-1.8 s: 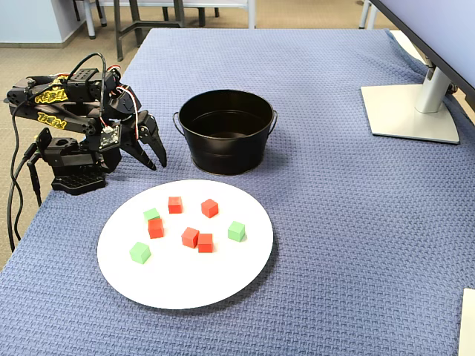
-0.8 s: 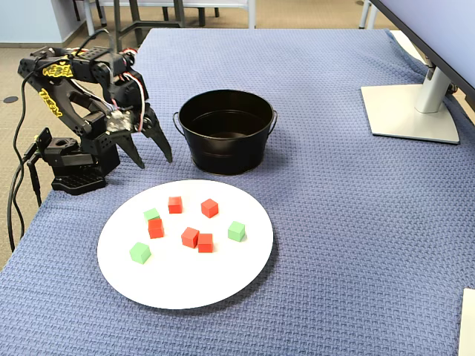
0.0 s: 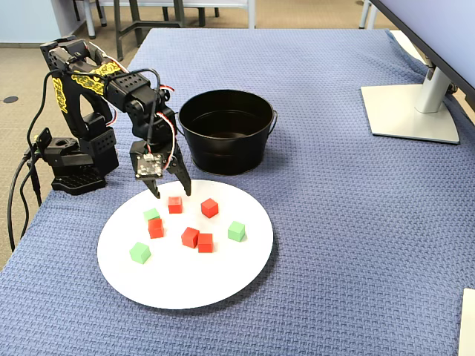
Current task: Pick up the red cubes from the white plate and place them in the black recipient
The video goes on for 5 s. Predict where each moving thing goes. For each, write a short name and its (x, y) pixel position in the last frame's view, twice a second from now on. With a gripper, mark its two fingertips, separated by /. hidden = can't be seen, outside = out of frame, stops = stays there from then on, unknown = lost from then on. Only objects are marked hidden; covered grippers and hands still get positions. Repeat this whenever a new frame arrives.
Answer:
red cube: (175, 205) (175, 202) (175, 200) (186, 180) (203, 153) (215, 132) (215, 132) (215, 132) (215, 132) (215, 132) hidden
red cube: (210, 208) (210, 208) (210, 208) (210, 208) (210, 208) (210, 208) (210, 208) (210, 208) (210, 208) (210, 208) (208, 192)
gripper: (163, 201)/(181, 200) (170, 209)/(184, 208) (171, 209)/(173, 208) (178, 167)/(180, 166) (220, 109)/(223, 108) (211, 122)/(238, 113) (192, 188)/(214, 188) (193, 201)/(212, 197) (202, 207)/(218, 197) (202, 215)/(216, 206) (204, 214)/(206, 213)

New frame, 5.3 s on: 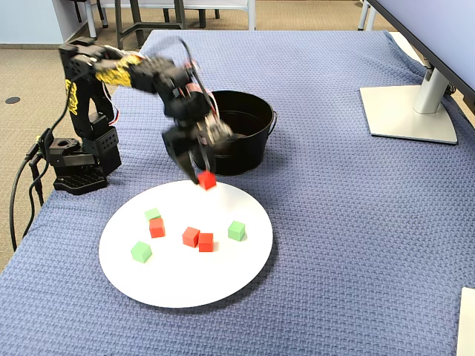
red cube: (207, 180) (217, 108) (222, 93) (224, 110) (226, 127) (227, 134) stops
red cube: (156, 228) (156, 228) (156, 228) (156, 228) (156, 228) (156, 228) (156, 228) (156, 228) (156, 228) (156, 224) (185, 175)
gripper: (202, 188)/(204, 187) (218, 99)/(219, 98) (218, 90)/(233, 72) (196, 143)/(225, 131) (163, 199)/(191, 199) (157, 216)/(186, 213) (144, 226)/(172, 223) (146, 239)/(173, 236) (148, 240)/(168, 238) (153, 234)/(155, 234) (182, 187)/(184, 187)

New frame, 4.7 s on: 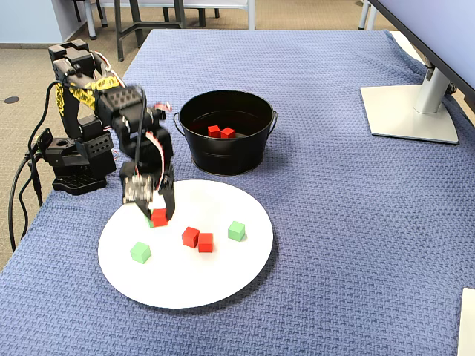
red cube: (159, 217) (202, 146) (213, 140) stops
gripper: (156, 224)/(158, 224) (203, 148)/(205, 147) (213, 105)/(233, 91) (195, 171)/(225, 165) (177, 205)/(198, 195) (172, 215)/(189, 199) (174, 238)/(190, 222) (180, 246)/(194, 231) (183, 252)/(193, 240) (182, 252)/(187, 247) (189, 256)/(191, 255)

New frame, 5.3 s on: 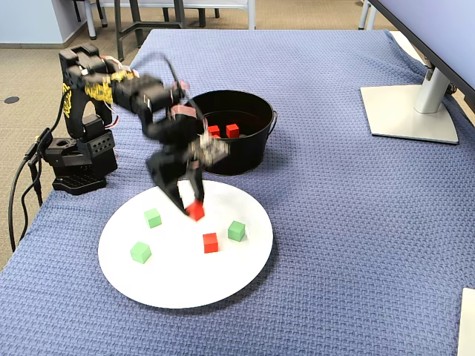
red cube: (195, 211) (217, 136) hidden hidden hidden hidden hidden hidden hidden hidden hidden
gripper: (191, 217)/(193, 216) (226, 135)/(228, 133) (218, 100)/(236, 82) (205, 172)/(233, 164) (184, 223)/(207, 223) (194, 244)/(215, 246) (206, 243)/(227, 243) (207, 240)/(227, 239) (205, 242)/(213, 241) (204, 244)/(215, 243) (203, 245)/(208, 244)

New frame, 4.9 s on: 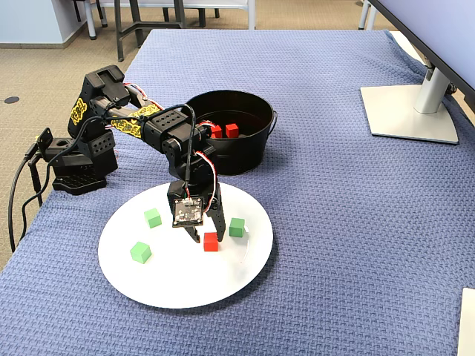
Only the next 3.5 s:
red cube: (211, 242) (206, 241) (210, 164) (214, 121) (218, 130) (221, 139) stops
gripper: (203, 245)/(211, 244) (203, 245)/(206, 245) (204, 177)/(207, 176) (211, 103)/(213, 102) (212, 94)/(228, 80) (177, 152)/(178, 151) (160, 182)/(160, 182) (159, 176)/(159, 176)

